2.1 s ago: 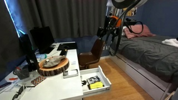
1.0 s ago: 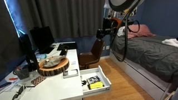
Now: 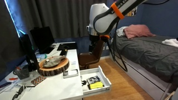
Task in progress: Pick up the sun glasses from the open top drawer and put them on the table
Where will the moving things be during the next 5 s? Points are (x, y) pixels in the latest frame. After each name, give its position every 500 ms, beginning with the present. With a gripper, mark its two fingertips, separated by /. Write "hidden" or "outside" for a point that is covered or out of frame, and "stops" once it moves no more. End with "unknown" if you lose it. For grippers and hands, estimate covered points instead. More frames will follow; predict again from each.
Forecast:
gripper: (94, 48)/(91, 54) (91, 53)/(91, 59) (91, 52)/(90, 58) (89, 58)/(89, 64) (84, 64)/(86, 70) (82, 69)/(83, 75) (81, 70)/(83, 77) (81, 72)/(83, 79) (82, 75)/(83, 81) (81, 78)/(82, 82) (81, 80)/(82, 83)

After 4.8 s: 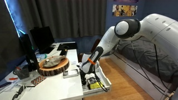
white-framed sunglasses: (81, 80) (81, 80) (81, 80) (81, 81) (83, 82) (85, 82) (88, 79) (89, 74) (86, 68) (80, 66) (79, 65)
gripper: (81, 79)/(82, 83) (81, 81)/(82, 83) (81, 82)/(82, 82) (82, 82)/(83, 82) (85, 81)/(85, 82) (90, 81)/(90, 82) (93, 79)/(93, 80) (94, 73)/(94, 74) (93, 67)/(92, 69) (86, 64)/(86, 65) (85, 63)/(85, 65)

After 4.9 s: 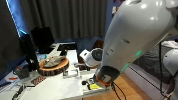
white-framed sunglasses: (79, 65) (79, 65) (78, 65) (73, 64) (65, 66) (58, 73) (54, 78) (51, 82) (50, 82) (52, 83) (54, 83)
gripper: (85, 63)/(85, 65) (85, 63)/(85, 65) (84, 64)/(85, 65) (79, 62)/(79, 63) (70, 63)/(71, 64) (62, 72)/(63, 73) (62, 73)/(62, 74) (57, 79)/(57, 80) (57, 78)/(57, 79) (59, 80)/(59, 81) (57, 76)/(57, 81)

